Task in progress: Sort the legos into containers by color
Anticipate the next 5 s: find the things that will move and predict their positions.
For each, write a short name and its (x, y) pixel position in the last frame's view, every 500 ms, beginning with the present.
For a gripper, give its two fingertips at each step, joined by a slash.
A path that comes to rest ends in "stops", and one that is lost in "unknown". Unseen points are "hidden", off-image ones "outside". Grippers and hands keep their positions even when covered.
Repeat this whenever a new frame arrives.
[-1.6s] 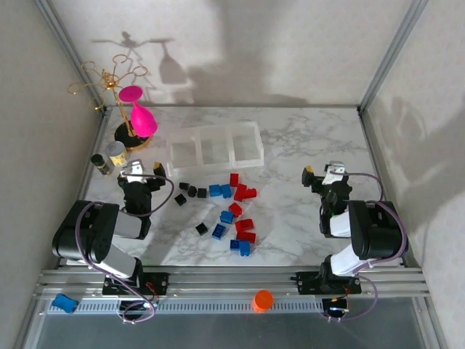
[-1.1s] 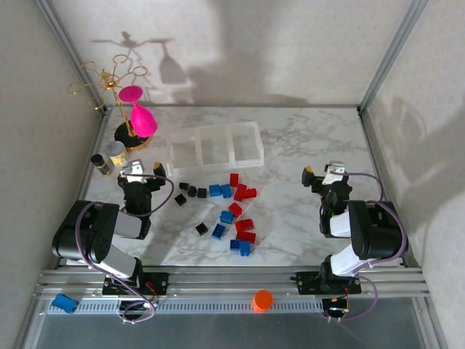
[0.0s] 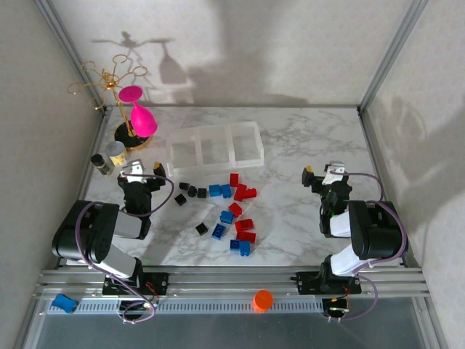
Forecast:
robot's left gripper: (130, 170)/(155, 164) (121, 163)/(146, 154) (121, 168)/(140, 153) (145, 178)/(164, 165) (173, 196)/(196, 186) (174, 199)/(195, 192) (172, 201)/(190, 195) (173, 201)/(187, 197) (176, 198)/(184, 196) (174, 180)/(181, 178) (173, 147)/(180, 145)
robot's right gripper: (310, 167)/(334, 169) (316, 157)/(341, 162) (314, 152)/(333, 163) (283, 165)/(303, 172) (245, 189)/(265, 187) (230, 200)/(251, 196) (230, 198)/(251, 194) (231, 198)/(252, 194) (230, 197)/(251, 193) (227, 190)/(249, 186) (229, 179)/(251, 177)

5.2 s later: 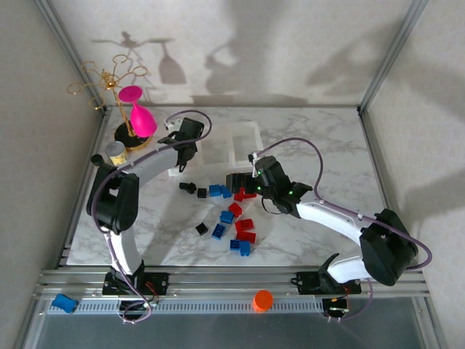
robot's left gripper: (173, 145)/(182, 142) (173, 146)/(187, 142) (178, 167)/(195, 162) (174, 185)/(190, 176) (175, 187)/(189, 178) (176, 190)/(188, 182) (180, 187)/(188, 182) (176, 189)/(181, 185) (170, 191)/(179, 185) (167, 189)/(181, 183) (171, 187)/(178, 184)
robot's right gripper: (229, 179)/(252, 177) (230, 179)/(252, 176) (226, 190)/(247, 186) (222, 198)/(243, 194) (222, 198)/(243, 193) stops

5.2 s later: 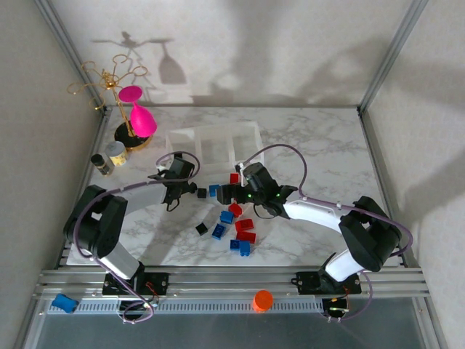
robot's left gripper: (171, 187)/(178, 184) (174, 169)/(181, 166) (178, 152)/(185, 148) (174, 147)/(187, 141) (176, 173)/(191, 168) (178, 191)/(195, 186) (182, 191)/(198, 184) (186, 190)/(200, 184) (189, 188)/(198, 183) (186, 183)/(194, 179) (174, 154)/(182, 149)
robot's right gripper: (219, 193)/(240, 189) (214, 181)/(235, 176) (221, 173)/(243, 170) (222, 171)/(244, 167) (222, 183)/(243, 178) (220, 199)/(240, 194) (222, 196)/(244, 191) (223, 196)/(244, 191) (224, 196)/(245, 190) (224, 194)/(245, 188) (222, 180)/(244, 176)

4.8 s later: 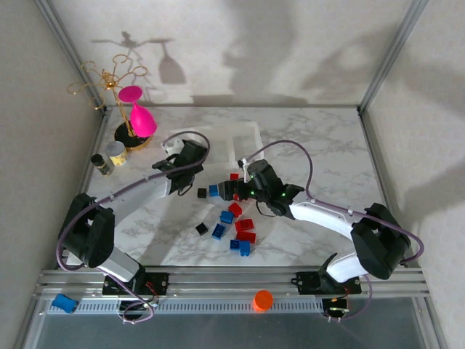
robot's left gripper: (181, 164)/(189, 160) (177, 150)/(185, 146) (179, 148)/(191, 142) (181, 162)/(196, 156) (191, 189)/(209, 186) (193, 194)/(209, 193) (193, 192)/(205, 191) (195, 191)/(203, 190) (190, 178)/(198, 177) (179, 157)/(186, 154) (177, 152)/(189, 148)
robot's right gripper: (221, 186)/(243, 181) (224, 178)/(246, 174) (225, 177)/(247, 173) (224, 183)/(245, 178) (224, 203)/(244, 198) (227, 203)/(247, 199) (228, 202)/(248, 197) (228, 201)/(249, 197) (226, 193)/(247, 189) (226, 184)/(247, 182) (228, 183)/(249, 180)

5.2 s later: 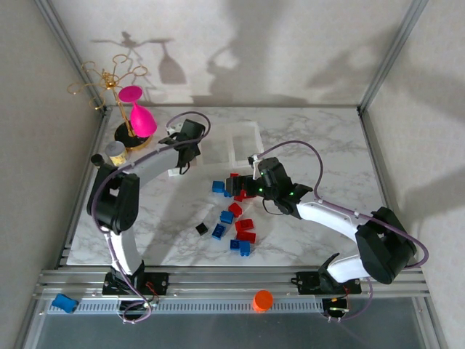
robot's left gripper: (176, 151)/(189, 147) (182, 178)/(197, 172) (187, 214)/(204, 208) (192, 230)/(209, 225) (195, 230)/(207, 226) (196, 228)/(204, 226) (185, 198)/(193, 194) (173, 166)/(180, 162) (179, 151)/(187, 147) (179, 145)/(190, 141) (190, 164)/(203, 160)
robot's right gripper: (228, 183)/(249, 180) (228, 189)/(249, 186) (231, 207)/(251, 201) (235, 210)/(256, 204) (235, 209)/(257, 203) (235, 208)/(256, 203) (233, 204)/(254, 199) (231, 193)/(252, 190) (231, 193)/(251, 190) (233, 188)/(253, 185) (235, 188)/(255, 186)

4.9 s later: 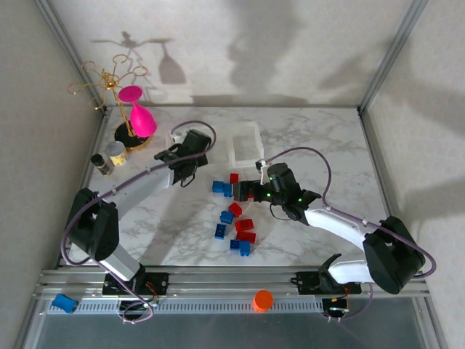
blue lego brick: (218, 187) (218, 187) hidden hidden hidden hidden hidden hidden (216, 153) stops
robot's left gripper: (186, 157)/(198, 152) (204, 177)/(218, 174) (210, 183)/(224, 181) (210, 183)/(225, 180) (198, 191)/(213, 187) (197, 190)/(210, 187) (199, 185)/(209, 182) (206, 156)/(217, 152) (206, 144)/(218, 140) (202, 143)/(217, 138) (208, 174)/(225, 168)
robot's right gripper: (234, 187)/(254, 185) (240, 189)/(259, 189) (241, 189)/(260, 188) (241, 189)/(260, 189) (241, 188)/(260, 188) (241, 188)/(260, 188) (241, 189)/(260, 188) (239, 182)/(258, 183) (243, 178)/(262, 180) (244, 178)/(263, 179) (249, 187)/(269, 188)

